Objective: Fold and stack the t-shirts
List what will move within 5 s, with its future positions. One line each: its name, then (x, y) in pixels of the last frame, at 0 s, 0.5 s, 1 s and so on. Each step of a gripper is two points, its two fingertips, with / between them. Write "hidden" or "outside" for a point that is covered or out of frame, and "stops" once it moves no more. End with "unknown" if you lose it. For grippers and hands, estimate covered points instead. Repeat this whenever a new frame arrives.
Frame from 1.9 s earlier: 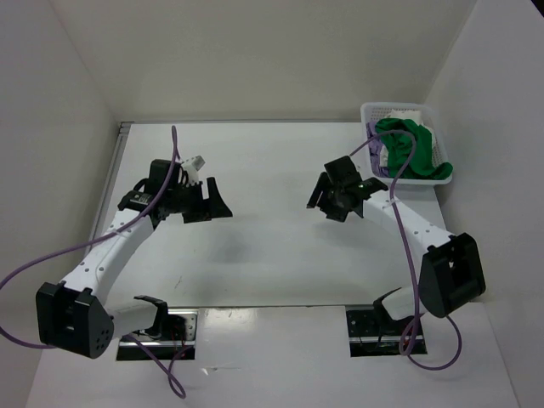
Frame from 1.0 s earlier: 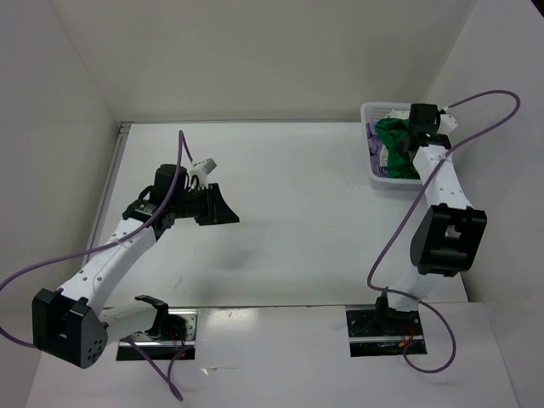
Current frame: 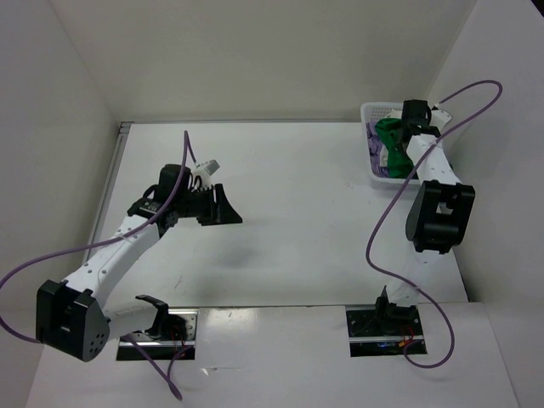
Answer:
green t-shirt: (410, 149) (408, 120) (334, 119) (259, 184) (255, 198) (255, 198) (255, 198) (255, 197) (252, 185) (264, 147) (258, 121)
robot's left gripper: (234, 220)/(242, 220) (231, 198)/(240, 195) (197, 181)/(206, 173) (180, 185)/(191, 175) (181, 215)/(194, 204) (185, 210)/(198, 201) (187, 216)/(199, 208) (196, 202)/(196, 202) (183, 157)/(183, 157) (164, 106)/(164, 106) (187, 124)/(187, 124)
robot's right gripper: (412, 155)/(412, 155) (417, 71)/(417, 71) (320, 19)/(320, 19) (316, 148)/(323, 154) (321, 198)/(324, 200) (312, 179)/(321, 183) (311, 172)/(319, 175) (313, 168)/(313, 168) (325, 108)/(325, 108) (366, 58)/(366, 58) (302, 53)/(302, 53)

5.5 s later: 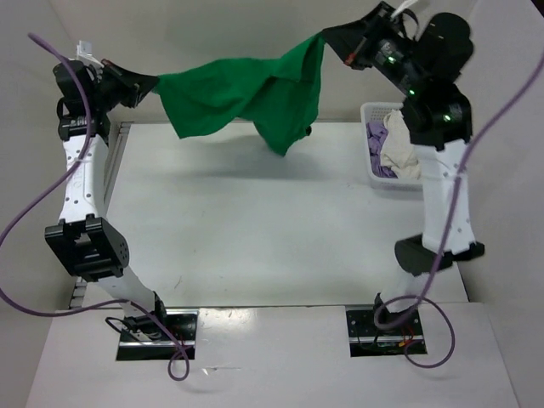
green t-shirt: (252, 94) (248, 156) (257, 189) (258, 191) (258, 192) (259, 190) stops
robot's left gripper: (159, 78)/(159, 78) (168, 132)/(173, 123) (158, 191)/(161, 186) (162, 232)/(167, 222) (167, 228)/(168, 226) (158, 198)/(158, 198) (161, 194)/(161, 194) (165, 198)/(165, 198) (159, 190)/(159, 190) (165, 189)/(165, 189) (167, 195)/(167, 195)
robot's right gripper: (321, 31)/(321, 31) (328, 203)/(328, 203) (328, 231)/(334, 234) (329, 220)/(336, 223) (327, 218)/(333, 221) (326, 230)/(336, 238) (324, 250)/(333, 259) (320, 219)/(320, 219) (332, 222)/(340, 230) (326, 239)/(333, 246) (329, 242)/(331, 244)

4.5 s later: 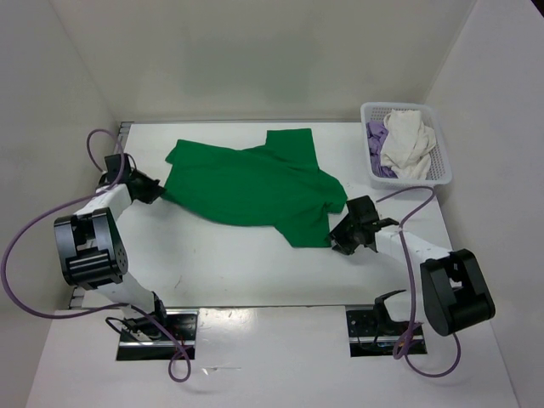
green t-shirt: (258, 186) (258, 187) (260, 184) (268, 167) (269, 139) (260, 164) (251, 151) (256, 165) (259, 176) (259, 182) (259, 176)
robot's left gripper: (164, 189)/(164, 189) (167, 194)/(167, 194) (167, 195)/(167, 195) (168, 156)/(168, 156) (112, 71)/(112, 71) (147, 124)/(147, 124) (131, 71)/(131, 71) (145, 133)/(145, 133) (159, 213)/(159, 213) (160, 215)/(160, 215) (164, 198)/(164, 198)
robot's right gripper: (326, 240)/(333, 247) (329, 241)/(331, 243) (329, 245)/(329, 245) (341, 163)/(341, 163) (429, 57)/(429, 57) (335, 73)/(335, 73) (354, 33)/(354, 33) (343, 143)/(343, 143) (343, 218)/(343, 218) (341, 223)/(341, 223) (332, 170)/(332, 170)

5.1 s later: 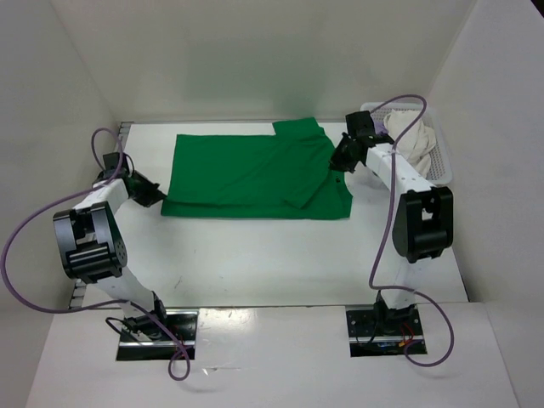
white plastic basket: (405, 145) (405, 145) (405, 145) (405, 149) (404, 153) stops
cream t-shirt: (408, 145) (408, 145) (408, 145) (407, 149) (405, 153) stops
purple t-shirt: (382, 150) (382, 150) (382, 150) (381, 156) (380, 162) (379, 167) stops
robot's left gripper: (164, 196)/(164, 196) (168, 187)/(168, 187) (163, 190)/(167, 184) (171, 215)/(173, 212) (167, 210)/(167, 210) (164, 237)/(164, 237) (182, 205)/(182, 205) (216, 212)/(216, 212) (214, 216)/(214, 216) (212, 218)/(212, 218) (210, 210)/(210, 210)
robot's right gripper: (331, 167)/(331, 167) (337, 158)/(337, 158) (339, 164)/(341, 165) (345, 204)/(348, 206) (345, 206)/(345, 206) (346, 233)/(347, 233) (332, 203)/(332, 203) (298, 210)/(305, 213) (293, 206)/(299, 209) (293, 201)/(293, 201) (278, 170)/(284, 173)

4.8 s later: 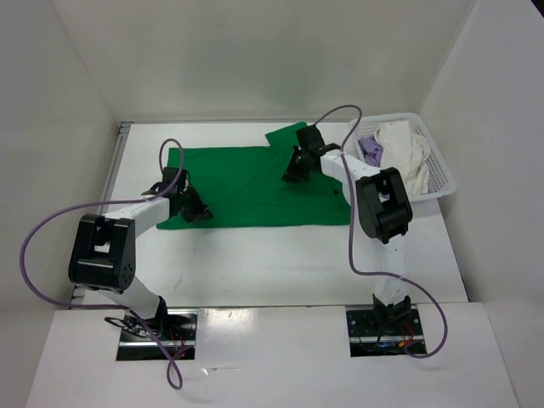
green t-shirt: (258, 182) (258, 182) (258, 182) (250, 208) (248, 217) (248, 217) (248, 217) (249, 211) (250, 206) stops
robot's left gripper: (211, 215)/(211, 215) (213, 205)/(213, 205) (222, 217)/(222, 217) (216, 250)/(216, 250) (187, 175)/(189, 173) (147, 189)/(153, 182) (149, 187)/(150, 187) (156, 167)/(156, 167) (163, 164)/(163, 164) (165, 166)/(165, 166) (166, 171)/(166, 171)
robot's right gripper: (283, 179)/(284, 179) (291, 188)/(291, 188) (295, 214)/(295, 214) (293, 237)/(293, 237) (279, 192)/(279, 192) (276, 174)/(276, 174) (273, 165)/(275, 166) (285, 138)/(293, 141) (295, 141)/(305, 144) (294, 138)/(302, 142) (294, 141)/(294, 141)

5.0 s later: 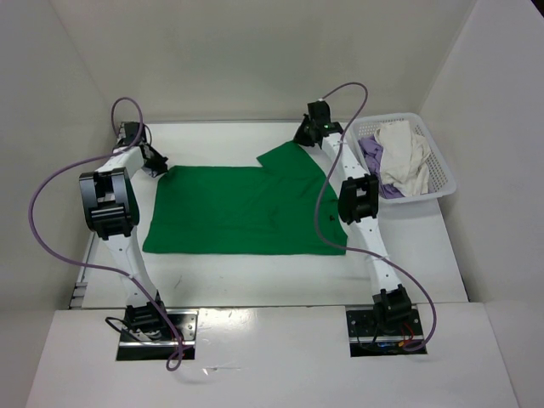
green t-shirt: (250, 206) (249, 212) (247, 218) (248, 223) (249, 224) (249, 224) (249, 224) (249, 224) (249, 225) (248, 225) (244, 222)
robot's left gripper: (166, 171)/(166, 171) (165, 177)/(165, 177) (157, 173)/(157, 173) (148, 192)/(148, 192) (145, 200)/(148, 196) (187, 207)/(190, 204) (185, 221)/(187, 218) (184, 221)/(186, 217) (185, 220)/(187, 217) (186, 209)/(189, 205) (194, 220)/(196, 217)
robot's right gripper: (294, 141)/(294, 141) (303, 140)/(303, 140) (323, 184)/(323, 184) (336, 216)/(336, 216) (336, 225)/(337, 225) (291, 202)/(296, 203) (289, 210)/(295, 211) (291, 217)/(291, 217) (281, 240)/(281, 240) (284, 229)/(284, 229) (296, 218)/(296, 218)

